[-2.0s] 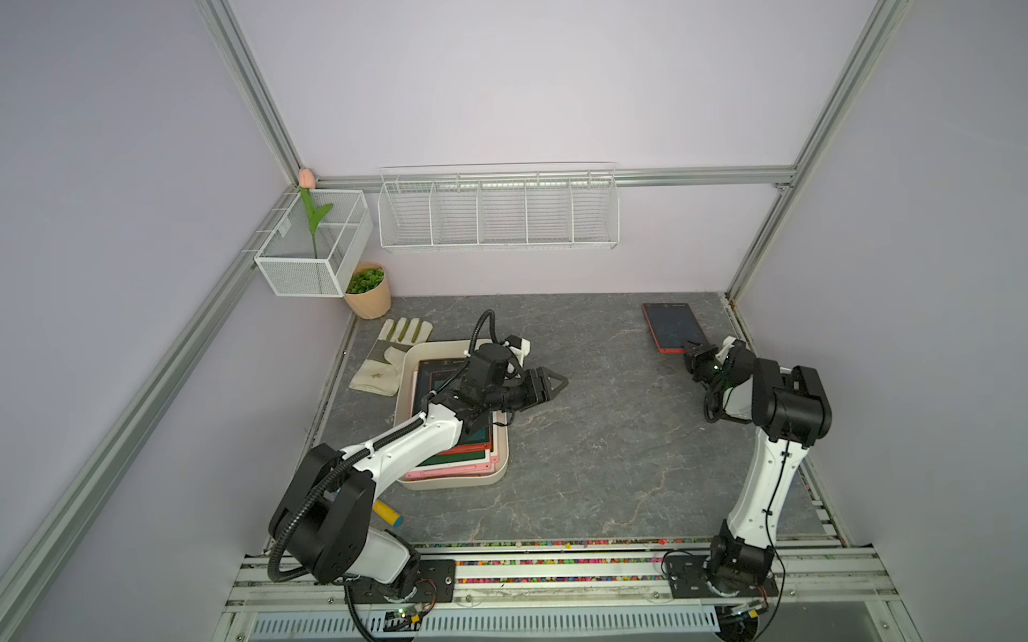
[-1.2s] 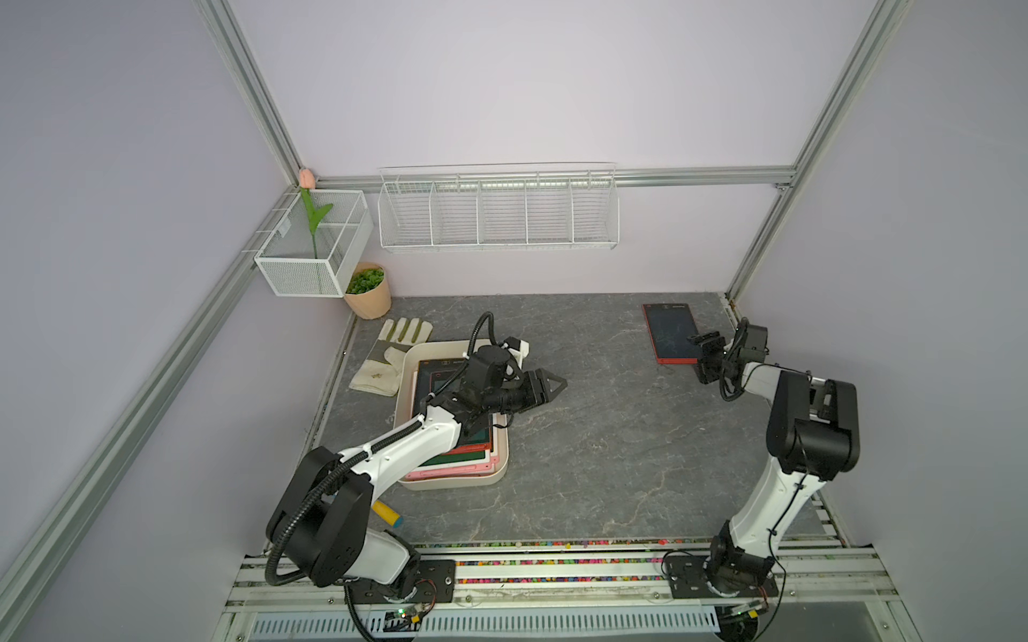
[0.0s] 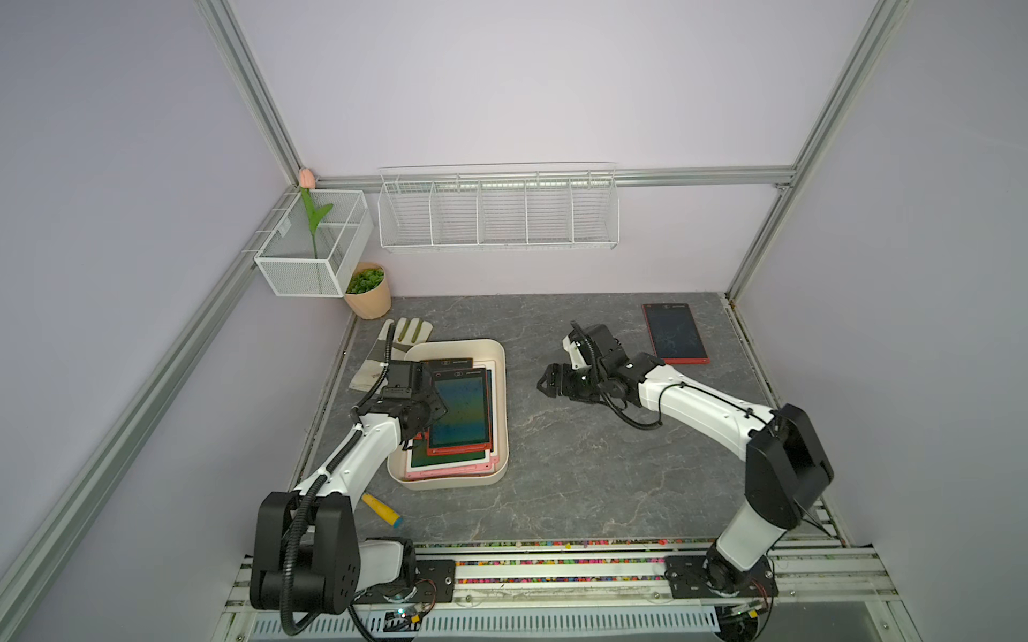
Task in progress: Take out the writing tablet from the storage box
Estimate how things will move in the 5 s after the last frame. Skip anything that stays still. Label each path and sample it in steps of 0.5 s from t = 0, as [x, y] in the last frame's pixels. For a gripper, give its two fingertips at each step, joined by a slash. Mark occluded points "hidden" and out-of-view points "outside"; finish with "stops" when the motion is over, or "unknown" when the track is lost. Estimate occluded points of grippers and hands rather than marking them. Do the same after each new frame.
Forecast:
red writing tablet with blue-green screen: [459, 411] [459, 411] [464, 410] [473, 407] [478, 406] [485, 405] [490, 402] [490, 401] [491, 397] [489, 389] [484, 390]
robot's left gripper: [419, 420]/[442, 404] [423, 428]/[446, 413] [433, 422]/[454, 408] [441, 424]/[461, 410] [450, 417]/[469, 405] [451, 418]/[470, 408] [462, 412]/[476, 404] [463, 412]/[475, 404] [464, 407]/[473, 400] [485, 401]/[491, 396] [482, 404]/[486, 401]
robot's right gripper: [538, 386]/[565, 391] [522, 395]/[549, 399] [505, 404]/[529, 407] [496, 410]/[516, 412] [492, 412]/[509, 414] [494, 415]/[509, 417] [502, 414]/[517, 416] [502, 410]/[516, 415] [502, 405]/[515, 411] [492, 405]/[504, 410] [489, 403]/[503, 409]

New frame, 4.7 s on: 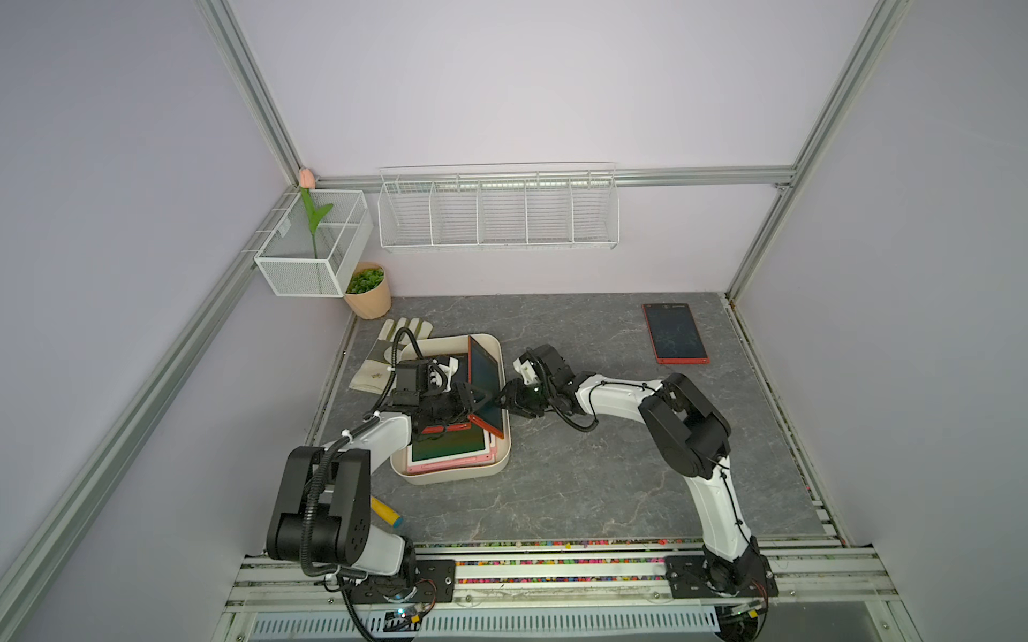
red writing tablet with blue-green screen: [487, 387] [482, 393] [477, 387] [480, 374] [520, 361] [561, 347] [575, 342] [586, 341] [593, 341] stops
robot's left gripper: [485, 402]/[491, 397] [479, 408]/[482, 407] [473, 407]/[474, 406] [469, 392]/[470, 392] [520, 379]/[521, 379] [559, 367]/[560, 366] [572, 360]/[573, 360] [592, 363]/[593, 362] [595, 360]/[596, 359] stops
robot's right gripper: [491, 404]/[503, 409] [487, 398]/[503, 404] [491, 379]/[507, 387] [529, 360]/[547, 368] [615, 372]/[634, 385] [630, 409]/[647, 424] [628, 411]/[641, 427] [617, 390]/[628, 404] [614, 380]/[622, 393] [613, 370]/[620, 381] [611, 365]/[617, 375]

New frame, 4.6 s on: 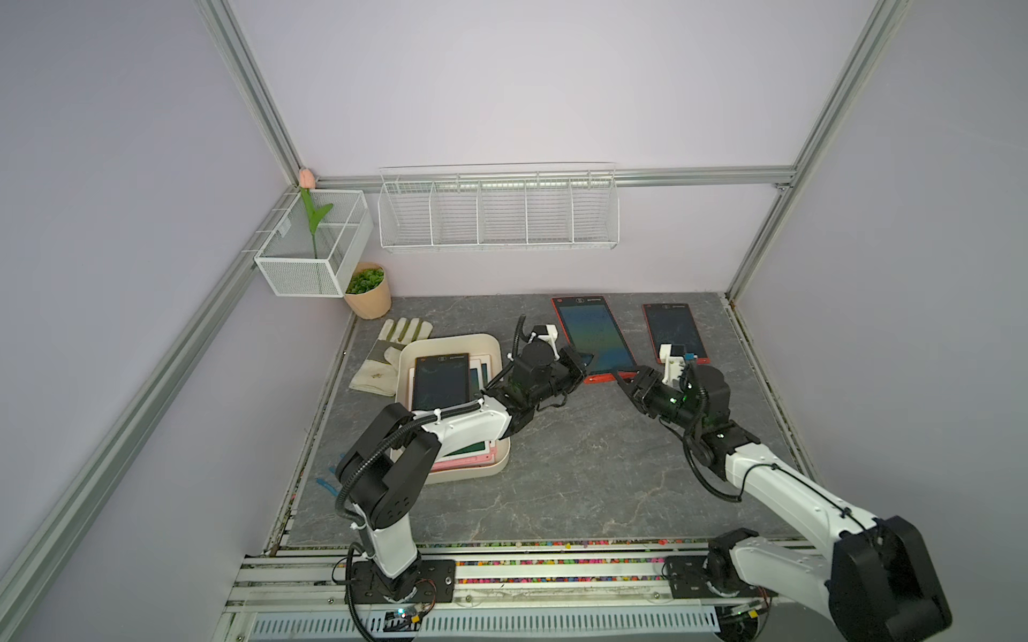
red writing tablet with blue-green screen: [596, 337] [596, 335] [594, 337] [598, 334] [600, 333] [602, 338] [611, 338] [613, 335] stops
robot's left gripper: [599, 355]/[599, 354] [599, 354]/[600, 354] [600, 357]/[600, 356] [602, 354]/[602, 354] [605, 352]/[606, 351] [605, 363]/[609, 356] [593, 375]/[601, 366] [570, 383]/[580, 375] [523, 378]/[537, 371] [512, 381]/[527, 373] [512, 382]/[526, 374]
robot's right gripper: [612, 369]/[619, 380] [612, 365]/[617, 375] [609, 364]/[614, 373] [609, 359]/[613, 367] [612, 354]/[614, 358] [614, 354]/[615, 357] [625, 348]/[626, 349] [622, 348]/[623, 349] [629, 356]/[630, 357] [628, 356]/[629, 359] [625, 347]/[626, 358]

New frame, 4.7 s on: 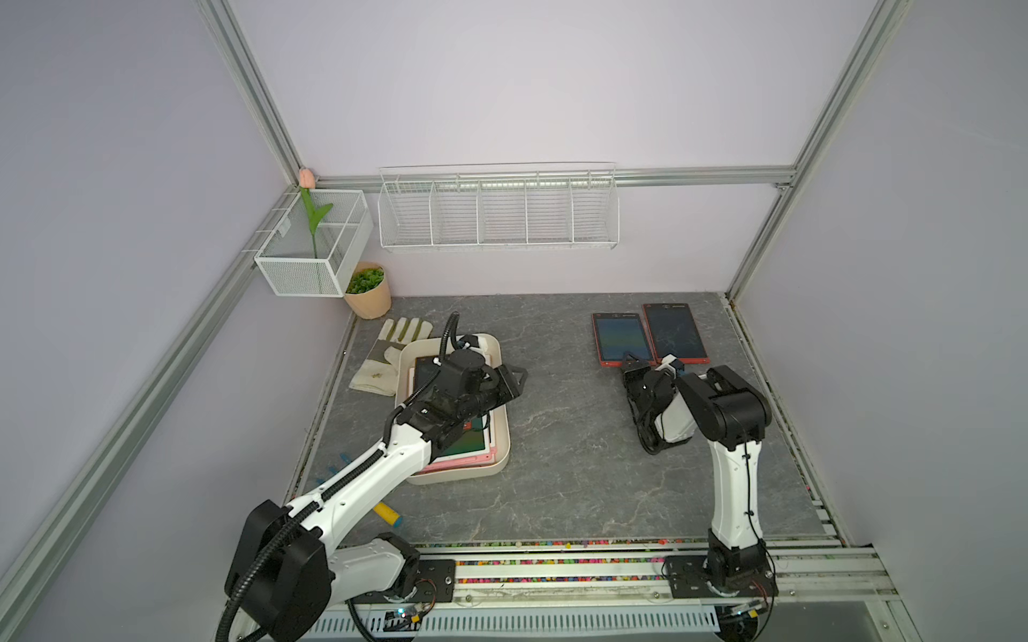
robot's left gripper: [511, 380]/[525, 373] [510, 380]/[523, 373] [506, 379]/[519, 371] [502, 375]/[516, 367] [500, 374]/[514, 365] [461, 380]/[477, 368] [421, 405]/[439, 391] [409, 404]/[426, 392] stops
robot's right gripper: [627, 352]/[628, 358] [624, 345]/[624, 358] [621, 339]/[623, 360] [618, 340]/[623, 364] [620, 347]/[628, 376] [609, 335]/[629, 361] [564, 375]/[595, 383] [525, 390]/[557, 390] [511, 395]/[542, 393] stops

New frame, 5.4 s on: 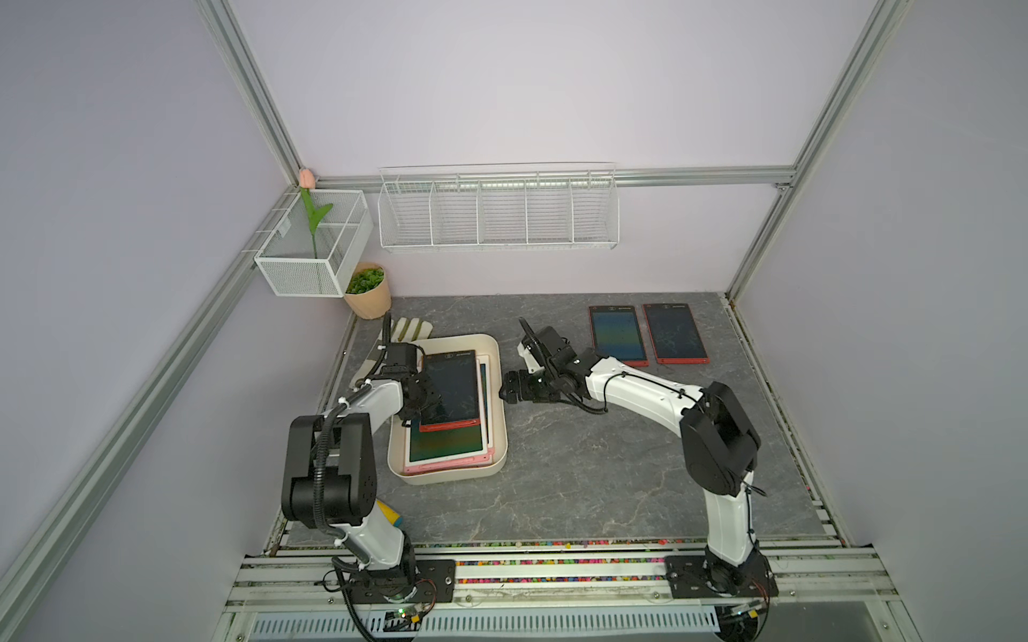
red writing tablet with dark screen: [450, 390] [456, 390] [465, 391] [470, 389] [474, 387] [475, 387] [476, 384] [477, 382] [471, 368] [500, 345] [561, 345]
robot's left gripper: [420, 406]/[437, 395] [429, 407]/[446, 396] [436, 407]/[452, 397] [444, 409]/[457, 400] [449, 399]/[458, 392] [453, 399]/[461, 393] [460, 397]/[462, 395] [463, 390]/[464, 390] [458, 375]/[459, 374] [491, 356]/[492, 355] [549, 358]/[550, 357]
robot's right gripper: [500, 395]/[530, 395] [491, 403]/[519, 402] [480, 404]/[507, 404] [478, 409]/[504, 409] [479, 408]/[505, 408] [485, 410]/[510, 412] [490, 400]/[515, 402] [509, 389]/[534, 393] [526, 388]/[552, 392] [571, 386]/[592, 397] [604, 401]/[615, 413]

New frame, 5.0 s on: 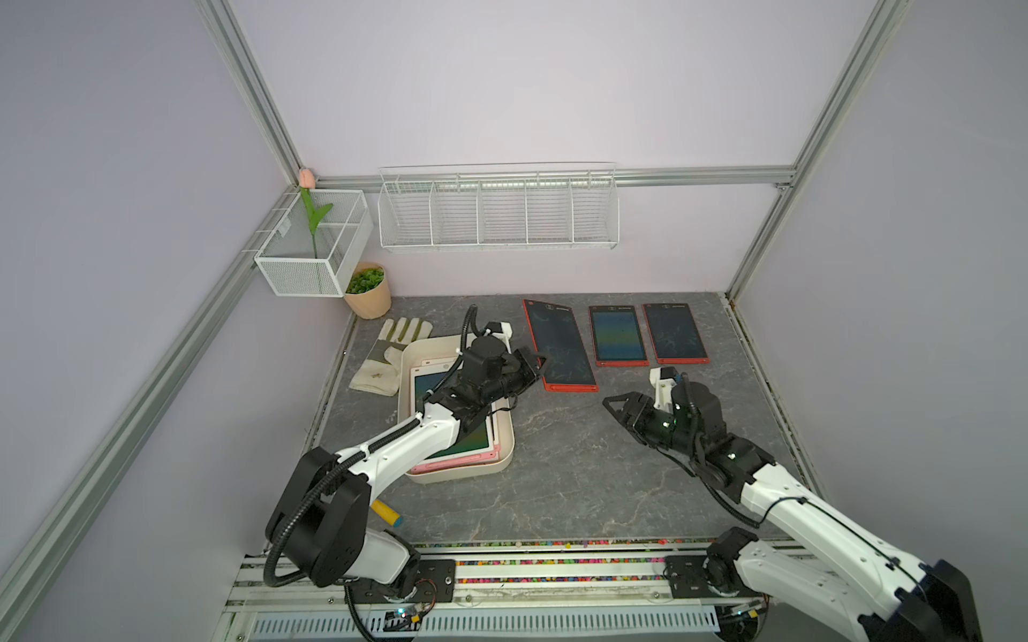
robot's right gripper: [604, 401]/[615, 413] [600, 397]/[608, 408] [593, 385]/[599, 395] [586, 380]/[591, 389] [594, 374]/[598, 383] [591, 374]/[596, 383] [584, 361]/[588, 369] [583, 357]/[586, 363] [581, 356]/[583, 362] [583, 349]/[584, 352] [587, 349]/[588, 350]

